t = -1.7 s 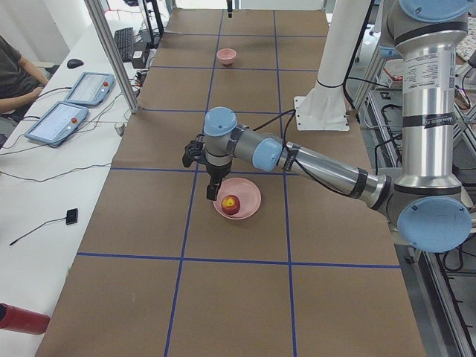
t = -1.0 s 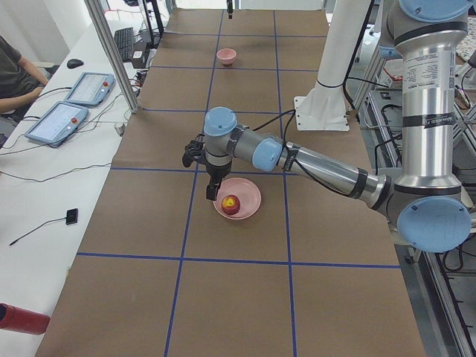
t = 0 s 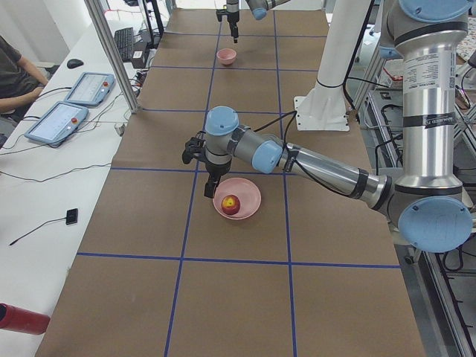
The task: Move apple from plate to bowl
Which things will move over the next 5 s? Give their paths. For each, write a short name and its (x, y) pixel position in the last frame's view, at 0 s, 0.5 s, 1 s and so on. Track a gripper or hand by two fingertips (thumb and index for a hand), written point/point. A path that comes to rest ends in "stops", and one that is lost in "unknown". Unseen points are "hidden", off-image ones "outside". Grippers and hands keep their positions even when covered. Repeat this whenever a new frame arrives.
small pink bowl: (226, 56) (226, 56) (227, 56) (229, 57) (221, 64) (216, 79) (211, 98) (212, 103) stops
robot's left gripper: (211, 196)/(220, 176) (211, 195)/(220, 175) (211, 194)/(220, 173) (211, 193)/(220, 173) (211, 193)/(220, 173) (211, 194)/(220, 174) (211, 196)/(220, 176) (211, 199)/(221, 179) (212, 200)/(221, 179) (213, 208)/(219, 187) (220, 208)/(224, 188)
robot's right gripper: (236, 44)/(233, 38) (231, 53)/(231, 47) (229, 55)/(230, 50) (231, 55)/(231, 54) (225, 59)/(225, 59) (215, 84)/(216, 84) (216, 99)/(216, 99) (217, 101)/(218, 101) (216, 103)/(219, 100) (217, 64)/(223, 60) (234, 35)/(236, 29)

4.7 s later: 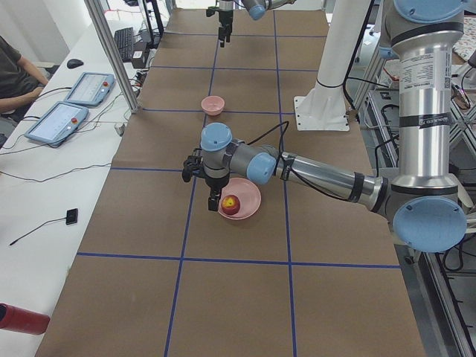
red and yellow apple: (231, 205) (231, 205) (231, 205) (231, 206) (231, 206) (229, 173) (228, 141) (223, 118) (216, 106) (210, 97) (212, 100)
hand on the right: (45, 84)/(50, 85) (45, 84)/(50, 85) (45, 84)/(50, 85) (45, 84)/(50, 85) (45, 84)/(49, 85) (32, 89)/(37, 92) (19, 94)/(25, 99) (10, 97)/(17, 103) (5, 98)/(11, 104) (12, 95)/(17, 99) (55, 74)/(61, 75)
robot's left gripper: (215, 209)/(220, 188) (223, 209)/(226, 190) (228, 215)/(230, 196) (228, 214)/(230, 195) (228, 216)/(231, 198) (229, 212)/(231, 196) (227, 163)/(228, 149) (224, 113)/(222, 102) (214, 100)/(212, 90) (211, 102)/(209, 93) (213, 105)/(211, 95)
robot's right gripper: (223, 50)/(228, 46) (238, 30)/(239, 24) stops

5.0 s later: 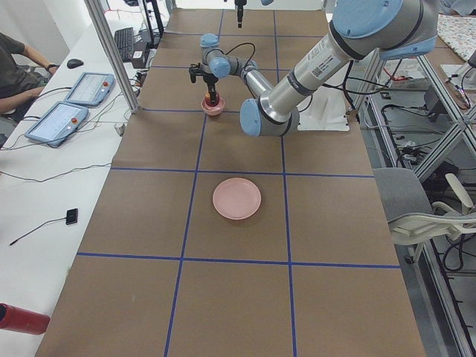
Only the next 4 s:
hand on the left: (44, 89)/(47, 93) (44, 89)/(47, 93) (44, 89)/(47, 93) (44, 89)/(47, 93) (44, 89)/(47, 93) (42, 92)/(45, 96) (39, 97)/(43, 100) stops
hand on the right: (55, 74)/(61, 75) (56, 74)/(62, 75) (56, 74)/(62, 75) (56, 74)/(62, 75) (56, 74)/(62, 75) (53, 77)/(59, 78) (50, 81)/(55, 83) stops
robot's left gripper: (213, 104)/(211, 95) (213, 105)/(211, 94) (215, 111)/(215, 99) (220, 146)/(225, 132) (211, 198)/(221, 180) (207, 217)/(217, 198) (207, 218)/(217, 198) (209, 220)/(216, 198) (212, 220)/(217, 198)

